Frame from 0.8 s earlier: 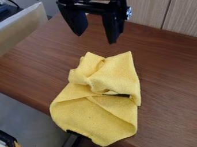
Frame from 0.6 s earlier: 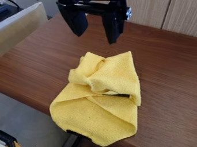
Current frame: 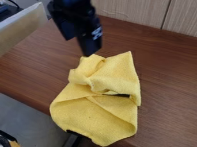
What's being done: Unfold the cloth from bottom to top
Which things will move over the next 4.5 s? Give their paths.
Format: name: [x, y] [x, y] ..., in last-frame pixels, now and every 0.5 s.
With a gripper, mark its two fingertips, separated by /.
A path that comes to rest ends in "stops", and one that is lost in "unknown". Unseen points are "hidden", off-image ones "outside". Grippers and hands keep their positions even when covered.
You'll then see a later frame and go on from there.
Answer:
yellow cloth: [99, 100] [99, 100] [99, 100] [99, 100] [100, 95] [102, 90] [103, 87] [102, 87] stops
black robot gripper: [68, 40]/[88, 56] [78, 62]/[88, 80] [90, 76]/[93, 94] [97, 84]/[97, 92] [104, 66]/[104, 71] [112, 44]/[113, 47] [115, 30]/[118, 33] [113, 31]/[116, 34] [110, 31]/[114, 35] [108, 32]/[112, 36]

